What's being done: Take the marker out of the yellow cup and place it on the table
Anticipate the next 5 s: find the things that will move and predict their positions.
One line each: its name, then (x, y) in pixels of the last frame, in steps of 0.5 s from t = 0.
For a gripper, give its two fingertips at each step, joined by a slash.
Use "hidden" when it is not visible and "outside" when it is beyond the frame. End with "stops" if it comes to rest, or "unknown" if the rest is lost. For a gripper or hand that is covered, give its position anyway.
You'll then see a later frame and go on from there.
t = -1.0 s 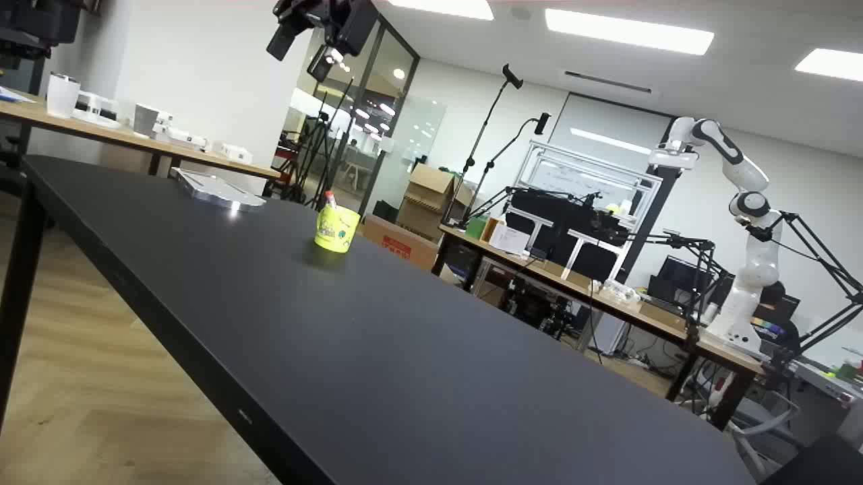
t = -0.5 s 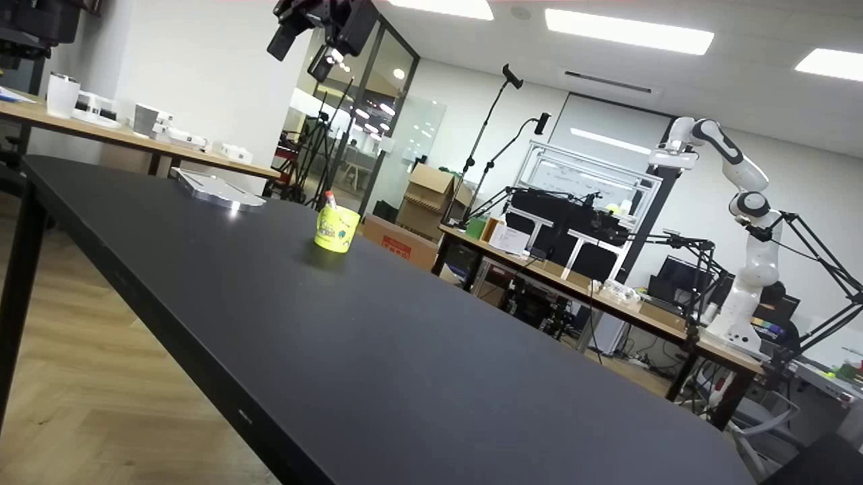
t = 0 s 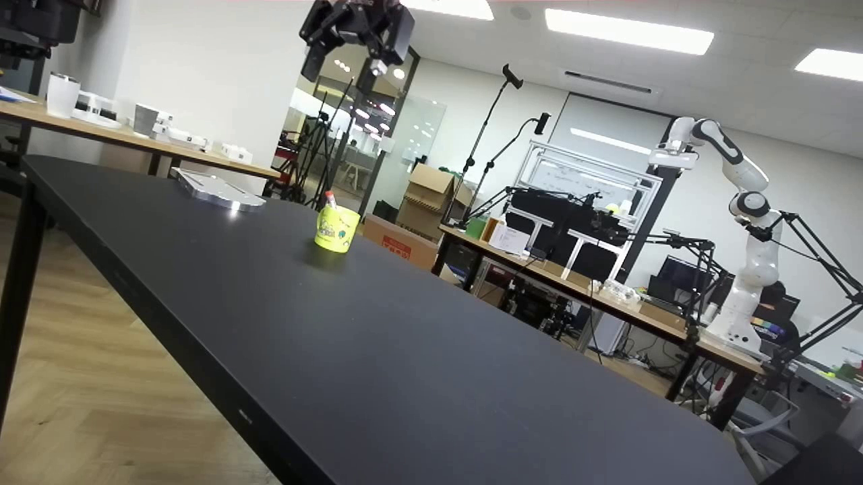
gripper: (364, 92)/(313, 80) (421, 143)/(365, 134) (376, 177)/(328, 165) (371, 183)/(324, 172) (384, 179)/(339, 173) (394, 150)/(356, 154) (369, 160)/(337, 165) (366, 173)/(337, 178) (361, 186)/(333, 191) (348, 191)/(320, 194) (341, 197)/(326, 199)

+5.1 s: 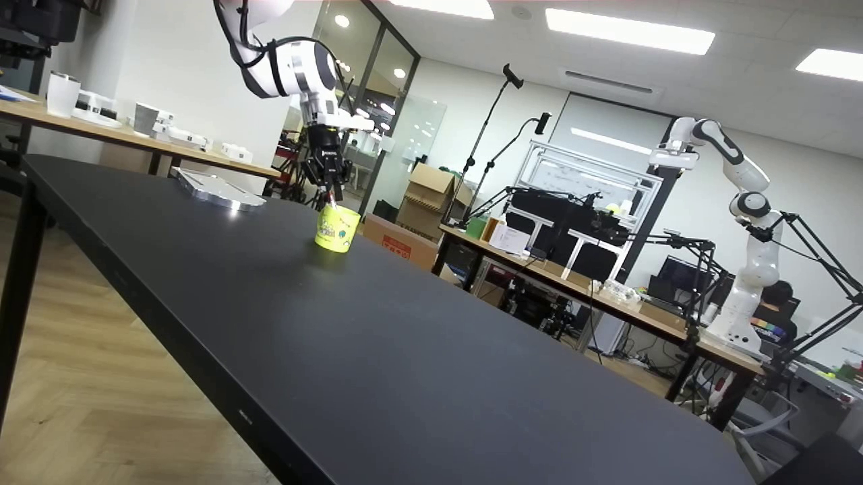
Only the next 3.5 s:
white marker with red cap: (337, 218) (341, 215) (353, 174) (390, 158) (442, 191) (474, 265) (478, 347) (470, 361)
gripper: (339, 199)/(328, 200) (340, 198)/(334, 198) (354, 160)/(348, 160) (387, 138)/(380, 139) (448, 171)/(440, 172) (485, 254)/(475, 253) (481, 325)/(469, 322) (494, 298)/(461, 290)

